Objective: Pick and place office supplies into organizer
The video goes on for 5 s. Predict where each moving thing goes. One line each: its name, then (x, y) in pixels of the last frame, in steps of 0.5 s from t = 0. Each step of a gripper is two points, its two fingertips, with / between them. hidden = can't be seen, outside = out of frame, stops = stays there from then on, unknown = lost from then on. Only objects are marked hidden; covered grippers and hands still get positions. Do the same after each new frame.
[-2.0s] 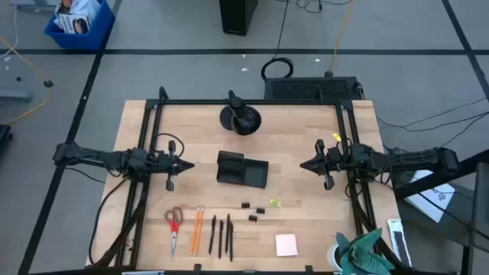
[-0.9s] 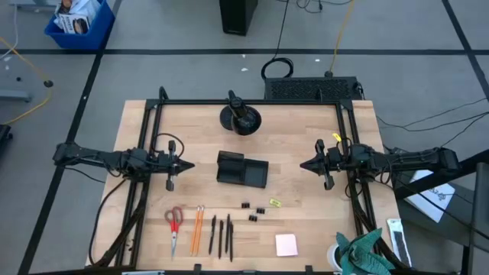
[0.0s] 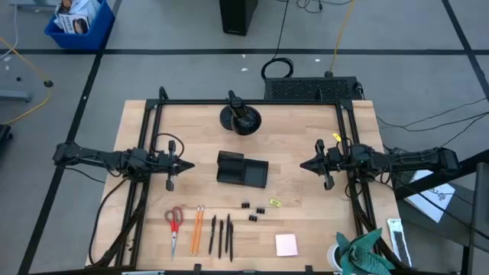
robot's right gripper: (300, 166)/(300, 166) (300, 166)/(300, 166) (300, 166)/(300, 166) (300, 166)/(300, 166) (301, 166)/(301, 166) (304, 162)/(304, 162) (285, 179)/(284, 173) (262, 205)/(261, 192) (262, 199)/(263, 188) (262, 209)/(262, 198) (260, 210)/(261, 199)

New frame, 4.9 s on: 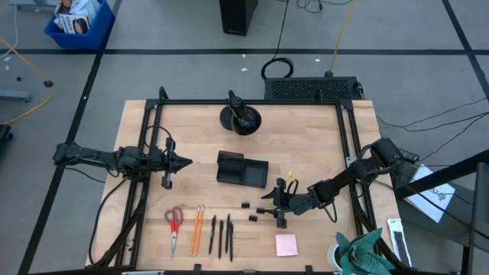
black binder clip: (261, 211) (261, 211) (260, 209) (257, 205) (243, 196) (231, 181) hidden hidden hidden hidden (235, 174)
robot's right gripper: (260, 210)/(261, 199) (258, 212)/(259, 201) (259, 209)/(259, 204) (257, 206)/(257, 206) (243, 201)/(243, 201) (230, 182)/(230, 182) (227, 176)/(227, 176) (230, 176)/(230, 176) stops

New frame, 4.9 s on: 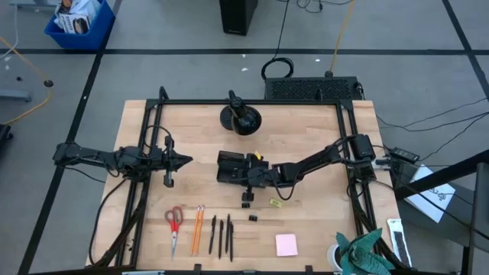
black binder clip: (253, 218) (253, 218) (253, 218) (253, 218) (253, 218) (253, 218) (253, 218) (253, 218) (249, 218) (236, 202) (222, 181)
robot's right gripper: (234, 176)/(234, 176) (233, 177)/(234, 176) (230, 181)/(230, 176) (246, 219)/(246, 211) (250, 216)/(250, 208) (252, 218)/(253, 211) (251, 220)/(252, 214) (251, 220)/(251, 214) (250, 218)/(250, 217) (233, 211)/(233, 211) (220, 181)/(220, 181)

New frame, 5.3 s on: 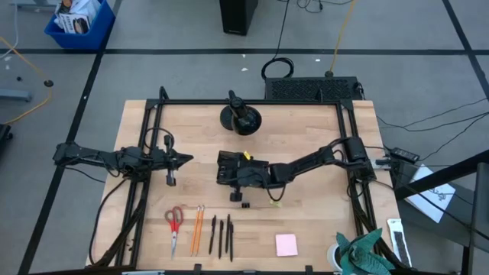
black binder clip: (245, 205) (245, 205) (245, 205) hidden (245, 205) (245, 205) (245, 205) (239, 204) (233, 203) (227, 202) hidden
robot's right gripper: (222, 174)/(222, 174) (226, 174)/(226, 174) (225, 177)/(226, 174) (226, 184)/(227, 180) (240, 210)/(239, 202) (243, 205)/(242, 195) (245, 205)/(244, 196) (243, 206)/(242, 196) (243, 204)/(243, 203) (223, 199)/(223, 199) (222, 180)/(222, 180)

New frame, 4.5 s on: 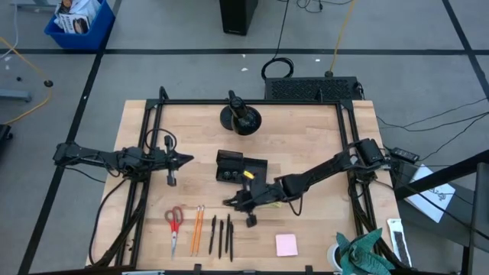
black binder clip: (227, 202) hidden hidden hidden hidden hidden hidden (228, 180) stops
robot's right gripper: (225, 202)/(225, 202) (222, 180)/(222, 180) (224, 175)/(224, 175) (227, 179)/(227, 179) (227, 180)/(227, 179) (226, 182)/(226, 177) (224, 179)/(224, 173) (243, 199)/(244, 193) (268, 203)/(271, 196) (274, 206)/(278, 199) (277, 204)/(279, 199)

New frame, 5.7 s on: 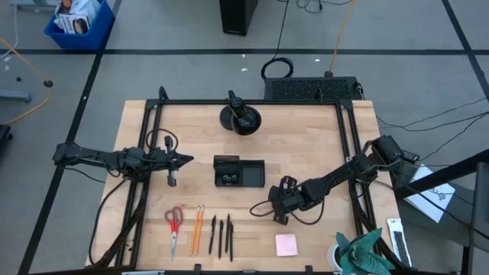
robot's right gripper: (273, 202)/(273, 201) (257, 205)/(257, 204) (261, 209)/(263, 204) (266, 207)/(268, 201) (270, 207)/(271, 204) (264, 208)/(264, 206) (243, 203)/(242, 202) (231, 184)/(231, 183) (231, 200)/(230, 197) (227, 202)/(225, 194) (230, 196)/(229, 189)

